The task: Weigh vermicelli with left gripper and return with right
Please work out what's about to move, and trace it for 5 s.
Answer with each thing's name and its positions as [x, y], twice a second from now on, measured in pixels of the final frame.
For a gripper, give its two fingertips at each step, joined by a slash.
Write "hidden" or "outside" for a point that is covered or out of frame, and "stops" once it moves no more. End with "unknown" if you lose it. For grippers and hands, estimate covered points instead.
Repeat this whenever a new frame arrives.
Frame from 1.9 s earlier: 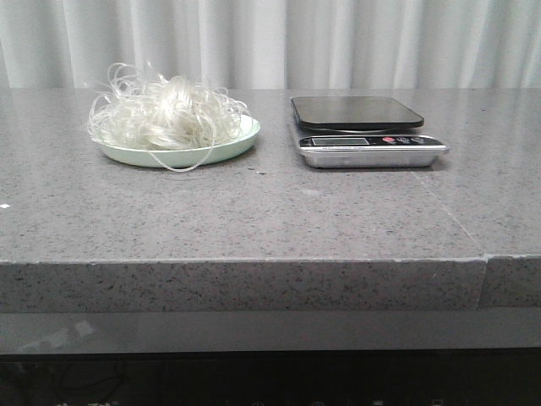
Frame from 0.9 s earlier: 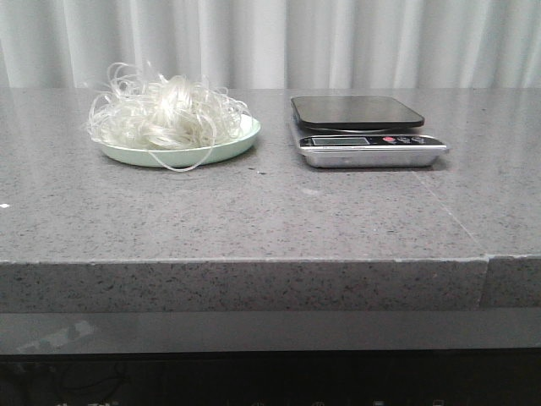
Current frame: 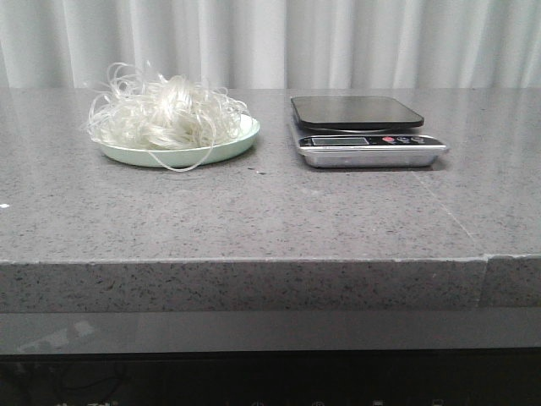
white vermicelli bundle: [168, 116] [168, 116] [168, 116] [168, 116] [168, 116] [168, 116] [172, 118] [181, 80] [213, 57] [277, 69] [340, 81]
left gripper: outside outside outside outside outside [138, 85]/[198, 96] [167, 101]/[201, 107] [182, 57]/[206, 58] [211, 25]/[237, 24] [269, 31]/[302, 32] [325, 36]/[367, 41]

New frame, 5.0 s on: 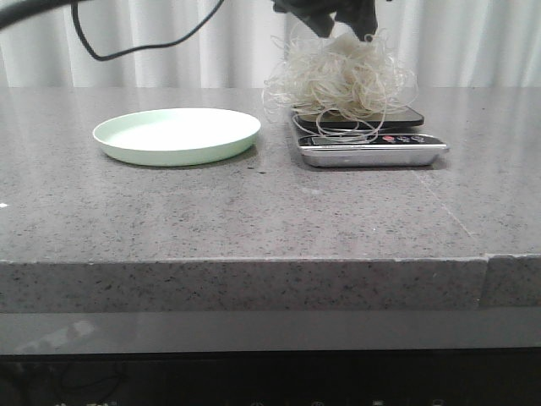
white vermicelli bundle: [340, 81] [340, 81] [340, 81] [340, 81] [340, 81] [340, 81] [340, 81] [340, 81] [340, 82] [339, 84] [247, 27]
right gripper: outside outside outside outside outside outside outside [320, 33]/[371, 35] [326, 44]/[368, 43] [337, 62]/[364, 58] outside

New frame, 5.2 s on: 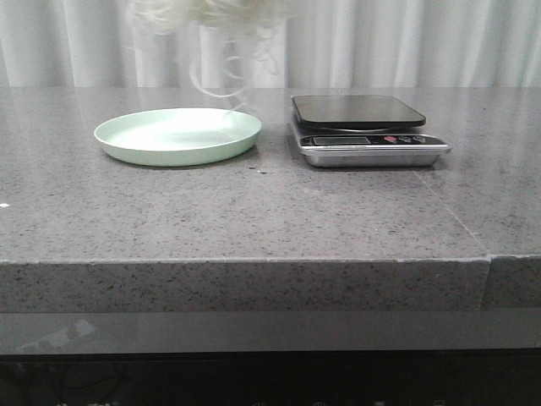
white vermicelli bundle: [211, 5] [199, 45] [186, 84] [176, 116] stops

